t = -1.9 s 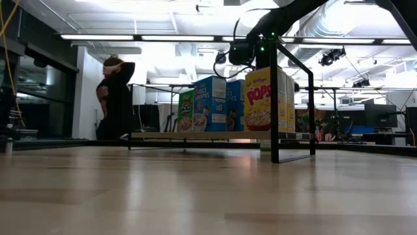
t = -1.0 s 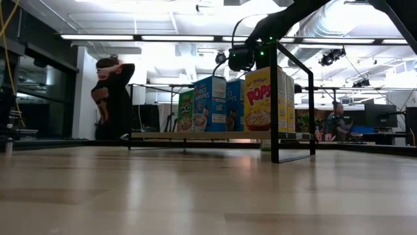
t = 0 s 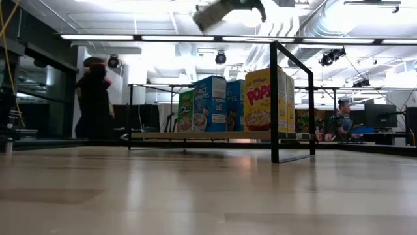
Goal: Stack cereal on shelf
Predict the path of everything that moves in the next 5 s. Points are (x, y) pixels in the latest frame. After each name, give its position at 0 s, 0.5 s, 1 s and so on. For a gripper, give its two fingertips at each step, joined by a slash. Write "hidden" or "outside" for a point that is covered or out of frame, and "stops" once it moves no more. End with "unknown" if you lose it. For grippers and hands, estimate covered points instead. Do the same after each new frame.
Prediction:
green Apple Jacks cereal box: (214, 14) (190, 37) (171, 64) (173, 94) (180, 97) (179, 98) (178, 100) (177, 101) (178, 102) (180, 107) (180, 108)
robot's right gripper: (223, 6)/(227, 12) (182, 22)/(187, 29) (176, 49)/(182, 53) (174, 80)/(180, 82) (181, 85)/(187, 86) (187, 88)/(193, 88) (181, 87)/(188, 88) (178, 88)/(184, 89) (178, 88)/(185, 89) (175, 87)/(187, 90) (174, 69)/(184, 73)

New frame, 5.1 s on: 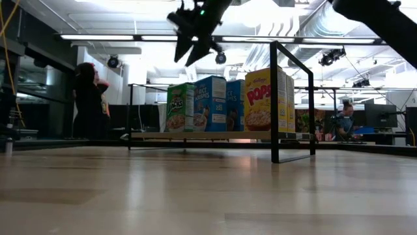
robot's left gripper: outside outside outside outside outside outside outside outside outside outside (104, 18)/(104, 18)
robot's right gripper: (175, 62)/(185, 66) (195, 73)/(195, 73) (196, 78)/(196, 78) (193, 83)/(193, 83) (192, 83)/(192, 83) (185, 87)/(185, 87) (187, 87)/(187, 87) (199, 75)/(199, 75) (215, 36)/(215, 36) (217, 2)/(217, 2) outside

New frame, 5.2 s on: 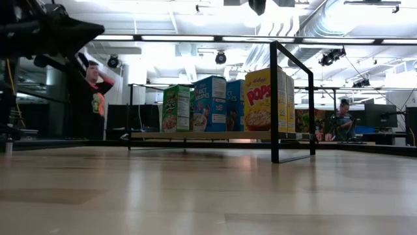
robot's left gripper: (104, 30)/(104, 30) (105, 33)/(105, 33) (105, 34)/(105, 34) (105, 34)/(105, 34) (105, 34)/(105, 34) (106, 56)/(106, 55) stops
robot's right gripper: outside outside outside (314, 28)/(314, 28) (329, 43)/(329, 43) (327, 61)/(327, 61) stops

